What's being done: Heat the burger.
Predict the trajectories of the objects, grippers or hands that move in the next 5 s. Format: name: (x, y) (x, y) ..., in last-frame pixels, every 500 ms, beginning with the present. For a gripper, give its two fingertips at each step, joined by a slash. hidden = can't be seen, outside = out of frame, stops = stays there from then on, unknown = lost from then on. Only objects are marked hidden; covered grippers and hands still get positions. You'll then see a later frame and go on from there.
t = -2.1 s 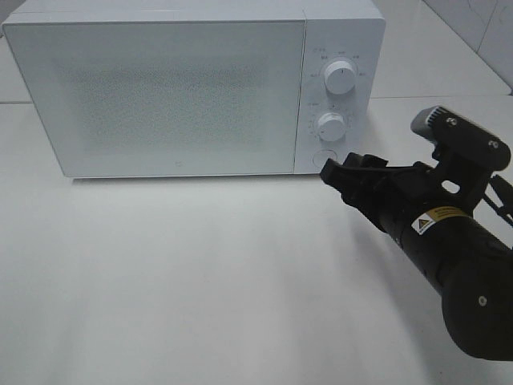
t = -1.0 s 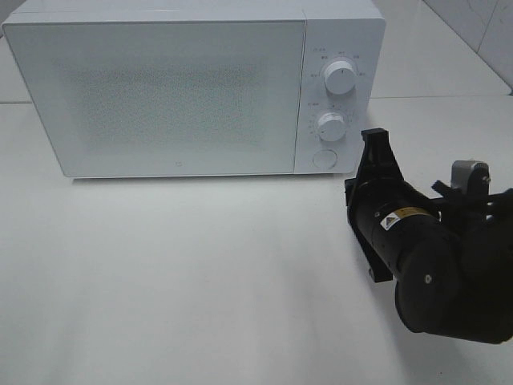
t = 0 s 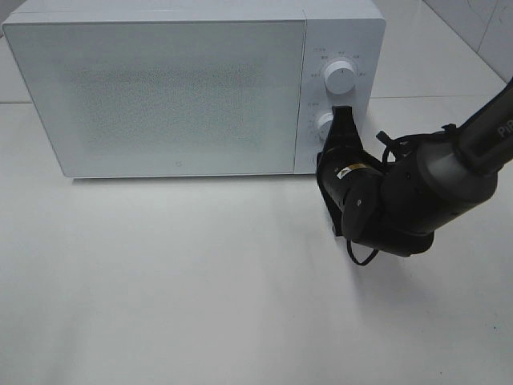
white microwave door: (163, 99) (163, 99) (163, 99) (163, 101) (155, 119) (118, 163) (70, 187) (50, 196) stops
right gripper: (323, 155)/(323, 161) (323, 155)/(323, 161) (323, 155)/(323, 161) (322, 154)/(322, 160) (319, 153)/(319, 160) (319, 153)/(319, 160) (319, 154)/(319, 160) (321, 163)/(322, 170) (322, 172)/(324, 178) (308, 192)/(305, 196) (312, 190)/(307, 195)

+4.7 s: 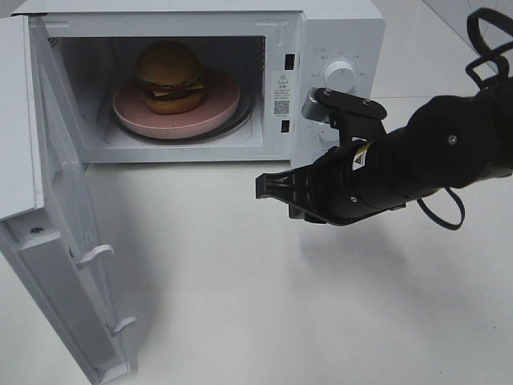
right gripper: (298, 204)/(293, 206) (321, 181)/(316, 187) (322, 145)/(320, 218) (305, 115)/(308, 227) (276, 103)/(278, 202) (246, 91)/(249, 176) (225, 87)/(226, 161) (210, 90)/(211, 155) (201, 93)/(201, 151) (197, 108)/(197, 143) (196, 126)/(196, 135)

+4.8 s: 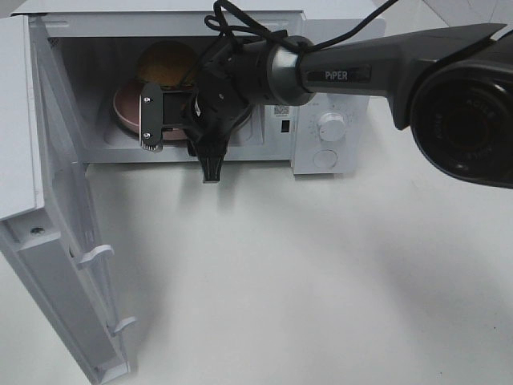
pink plate: (177, 103) (189, 105) (198, 108) (196, 114) (191, 120) (194, 126) (208, 128) (244, 132) (301, 146) (372, 157) (444, 171)
burger: (171, 79) (186, 80) (197, 82) (195, 87) (191, 92) (193, 95) (207, 93) (241, 95) (297, 106) (367, 115) (442, 128)
right gripper: (196, 125)/(196, 135) (197, 127)/(197, 135) (199, 130)/(199, 136) (203, 136)/(203, 143) (211, 143)/(212, 150) (223, 149)/(225, 157) (246, 153)/(248, 161) (289, 160)/(291, 168) (359, 173)/(360, 183) (439, 186)/(440, 197) outside

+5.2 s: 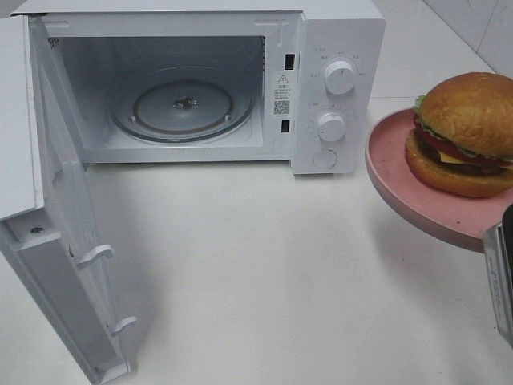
pink plate: (471, 178) (511, 192) (510, 192) hidden hidden hidden hidden hidden hidden (510, 270) (510, 270)
burger: (471, 135) (511, 159) hidden hidden hidden hidden hidden hidden hidden hidden hidden
right gripper: outside outside outside outside outside outside (508, 286)/(502, 298) (507, 299)/(498, 314) (510, 281)/(488, 305) (511, 233)/(477, 254) (511, 168)/(472, 184)

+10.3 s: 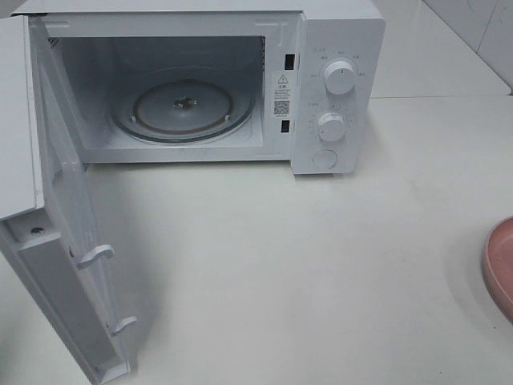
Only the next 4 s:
white microwave door: (50, 197) (50, 197) (50, 197) (50, 197) (93, 176) (136, 144) (161, 118) (162, 111) (163, 103)
left gripper: outside outside outside outside (49, 116)/(54, 123) (90, 99)/(96, 105) (134, 79)/(141, 85) (175, 71)/(183, 76) (215, 63)/(224, 66)

